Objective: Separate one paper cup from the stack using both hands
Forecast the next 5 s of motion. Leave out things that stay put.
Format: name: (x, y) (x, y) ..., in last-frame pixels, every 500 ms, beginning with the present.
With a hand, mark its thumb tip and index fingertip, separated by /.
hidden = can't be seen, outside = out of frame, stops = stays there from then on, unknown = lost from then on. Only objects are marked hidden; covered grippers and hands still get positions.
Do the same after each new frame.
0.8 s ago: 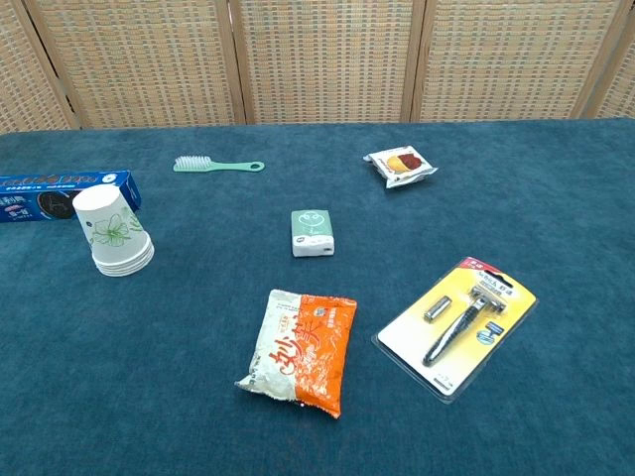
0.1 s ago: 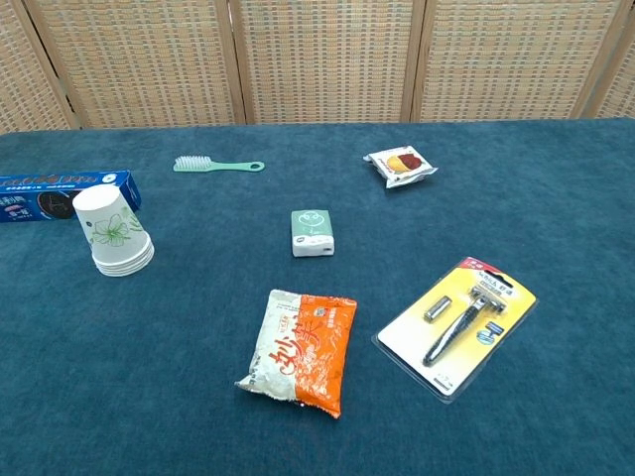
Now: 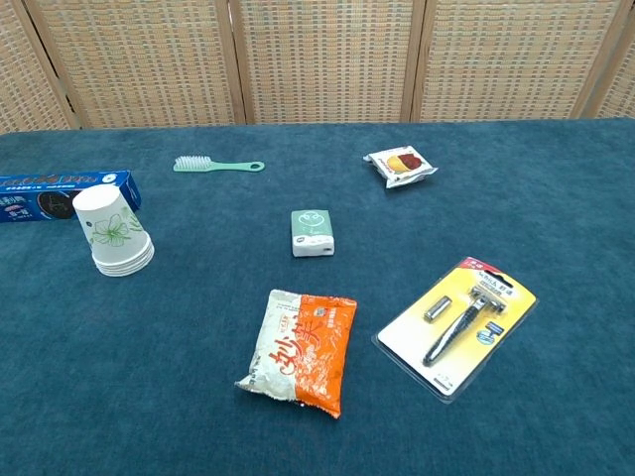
white paper cup with green flower: (111, 226) (111, 226) (111, 226) (111, 226) (106, 211) (114, 153) (230, 95) (366, 82) (412, 94) (416, 108) (414, 118)
stack of white floral paper cups: (115, 234) (115, 234) (115, 234) (115, 234) (112, 219) (126, 162) (248, 98) (390, 82) (436, 94) (439, 107) (437, 117)
left robot hand: outside (70, 214)/(135, 128) (80, 235)/(134, 170) (85, 233)/(123, 185) (84, 218)/(110, 175) (91, 162)/(105, 118) (205, 101)/(206, 73) (340, 83)/(333, 71) (387, 93)/(377, 87) (392, 106)/(381, 101) (390, 116)/(379, 110)
right robot hand: outside outside outside outside outside outside outside (598, 71)/(587, 0) (531, 84)/(501, 18) (484, 95)/(446, 50) (479, 92)/(456, 67)

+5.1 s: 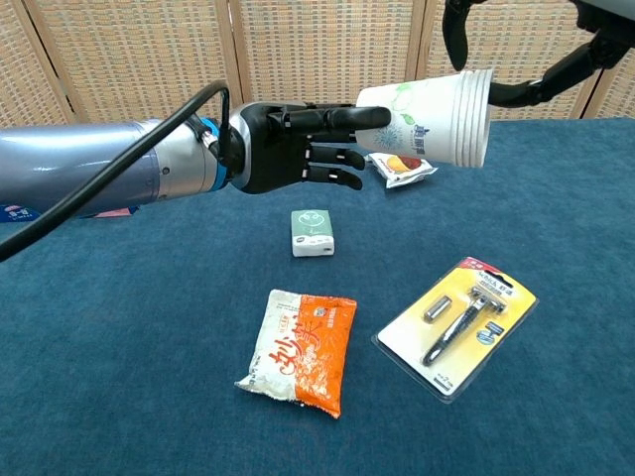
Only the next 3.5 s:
white paper cup with green flower: (413, 119) (413, 122) (409, 122) (370, 121) (266, 134) (150, 181) (113, 220) (121, 232)
stack of white floral paper cups: (436, 118) (436, 122) (447, 119) (481, 120) (544, 133) (567, 190) (556, 227) (537, 232)
left robot hand: (389, 117)/(378, 111) (390, 121)/(378, 115) (384, 122)/(374, 116) (344, 120)/(335, 111) (239, 131)/(237, 106) (126, 182)/(143, 146) (80, 224)/(120, 157) (41, 199)/(79, 96)
right robot hand: (477, 91)/(459, 68) (477, 95)/(469, 83) (488, 93)/(480, 80) (529, 93)/(520, 80) (598, 106)/(585, 96) (596, 169)/(581, 166) (571, 191)/(493, 171) outside

